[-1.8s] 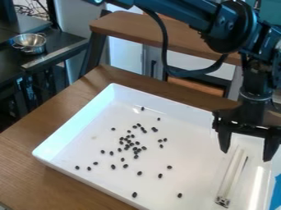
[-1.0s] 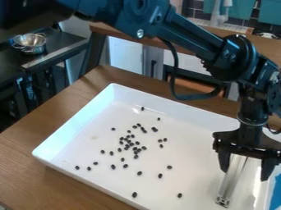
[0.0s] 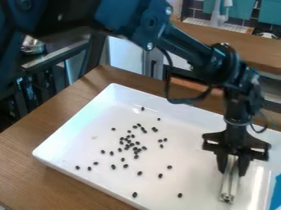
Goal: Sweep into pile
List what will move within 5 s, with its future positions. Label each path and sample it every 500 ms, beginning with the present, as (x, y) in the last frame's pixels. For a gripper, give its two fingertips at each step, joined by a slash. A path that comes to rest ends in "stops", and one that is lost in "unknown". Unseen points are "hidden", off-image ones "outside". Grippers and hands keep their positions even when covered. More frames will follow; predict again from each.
silver metal bar: (231, 173) (206, 165) (175, 155) (132, 138) (95, 127) (93, 100) (147, 116) (205, 160) (236, 198) (219, 201) (195, 198)
black robot gripper: (223, 173)/(241, 176) (198, 163)/(216, 167) (167, 152)/(184, 156) (124, 135)/(140, 139) (89, 122)/(104, 127) (85, 97)/(101, 100) (140, 116)/(157, 117) (197, 163)/(217, 164) (226, 200)/(247, 203) (209, 201)/(229, 204) (185, 196)/(205, 201)

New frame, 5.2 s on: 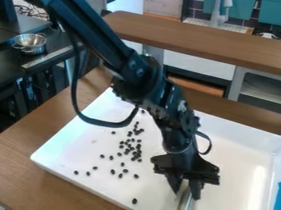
silver metal bar: (187, 197) (165, 187) (135, 166) (95, 157) (103, 152) (151, 147) (162, 175) (156, 182) (126, 174) (102, 160) (101, 139)
black beans: (128, 151) (127, 150) (124, 148) (104, 141) (94, 140) (94, 140) (94, 140) (94, 140) (94, 140) stops
black robot gripper: (176, 194)/(196, 200) (159, 181)/(176, 187) (130, 159)/(146, 166) (91, 149)/(106, 156) (97, 145)/(114, 150) (144, 143)/(162, 145) (153, 171)/(172, 174) (147, 175)/(165, 180) (119, 167)/(136, 172) (97, 153)/(113, 158) (95, 133)/(112, 137)

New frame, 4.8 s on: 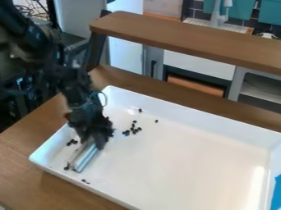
silver metal bar: (88, 151) (119, 120) (156, 122) (171, 131) (164, 131) (152, 128) (131, 123) (115, 129) (105, 134) (104, 139) (102, 144)
black beans: (92, 140) (91, 139) (91, 139) (93, 137) (93, 136) (94, 134) (94, 132) (90, 134) (87, 136) (85, 137) (83, 137)
white tray: (162, 158) (162, 158) (162, 158) (164, 157) (165, 156) (166, 155) (167, 153) stops
black robot gripper: (84, 144)/(100, 149) (112, 116)/(129, 119) (148, 120)/(165, 122) (163, 129)/(179, 131) (156, 129)/(172, 131) (144, 125)/(160, 126) (124, 121)/(140, 120) (108, 127)/(124, 126) (97, 132)/(114, 132) (96, 136)/(112, 138) (95, 139)/(111, 144)

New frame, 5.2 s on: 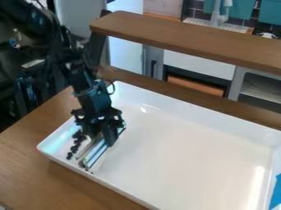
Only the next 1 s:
silver metal bar: (102, 146) (103, 149) (105, 152)
black robot gripper: (94, 141)/(110, 146) (97, 143)/(113, 148) (99, 144)/(116, 150)

